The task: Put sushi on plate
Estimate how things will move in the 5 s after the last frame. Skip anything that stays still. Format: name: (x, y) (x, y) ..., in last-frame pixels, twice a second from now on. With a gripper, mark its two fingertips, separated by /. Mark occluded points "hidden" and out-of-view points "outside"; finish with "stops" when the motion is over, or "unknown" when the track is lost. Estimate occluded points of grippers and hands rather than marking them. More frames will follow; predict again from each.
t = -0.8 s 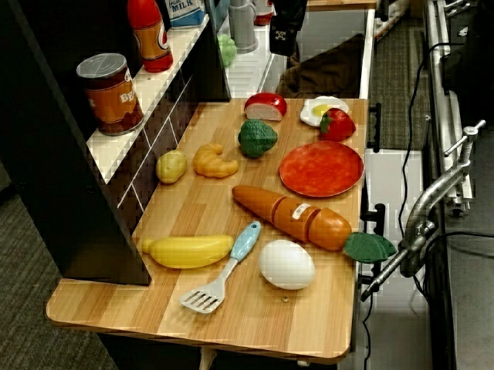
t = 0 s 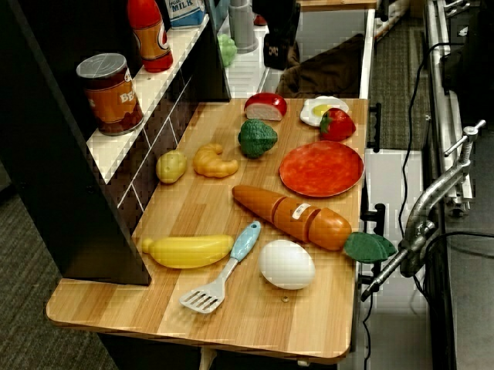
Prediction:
red and white sushi piece: (266, 106) (266, 106) (266, 106) (266, 106) (266, 106) (266, 107) (271, 108) (276, 109) (268, 76) (265, 46) (296, 62)
black robot gripper: (275, 68)/(284, 46) (267, 82)/(277, 61) (259, 97)/(271, 75) (250, 105)/(261, 83) (261, 110)/(273, 87) (276, 115)/(288, 92) (284, 117)/(292, 96) (292, 119)/(296, 101) (286, 86)/(289, 69) (285, 56)/(287, 40) (318, 74)/(319, 57)

